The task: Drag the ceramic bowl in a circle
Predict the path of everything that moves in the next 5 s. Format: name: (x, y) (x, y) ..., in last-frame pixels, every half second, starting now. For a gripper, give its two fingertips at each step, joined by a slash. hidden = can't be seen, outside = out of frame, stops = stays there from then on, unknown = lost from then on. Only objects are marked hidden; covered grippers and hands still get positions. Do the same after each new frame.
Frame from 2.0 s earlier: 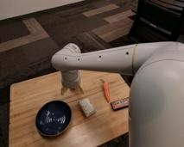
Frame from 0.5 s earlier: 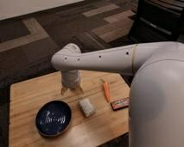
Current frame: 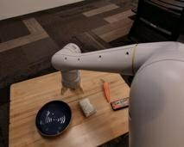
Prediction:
dark blue ceramic bowl: (54, 118) (54, 118) (54, 118) (54, 118) (54, 118) (54, 118) (54, 118) (54, 118) (54, 118) (54, 118) (47, 121)
robot's right gripper: (65, 96)/(83, 94) (65, 96)/(83, 94) (65, 96)/(83, 94) (65, 96)/(83, 94) (64, 96)/(82, 94) (54, 105)/(71, 97) (54, 115)/(72, 105) (54, 118)/(71, 108) (58, 117)/(75, 109) (53, 120)/(69, 110) (31, 125)/(45, 109)

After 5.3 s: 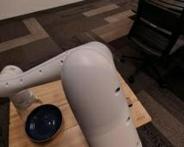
robot's right gripper: (27, 118)/(41, 103) (33, 115)/(50, 101) (34, 116)/(51, 102) (15, 124)/(34, 108) (8, 145)/(29, 129) outside/(34, 133) outside/(36, 132) outside/(36, 132) (23, 141)/(42, 127) outside/(26, 131) outside

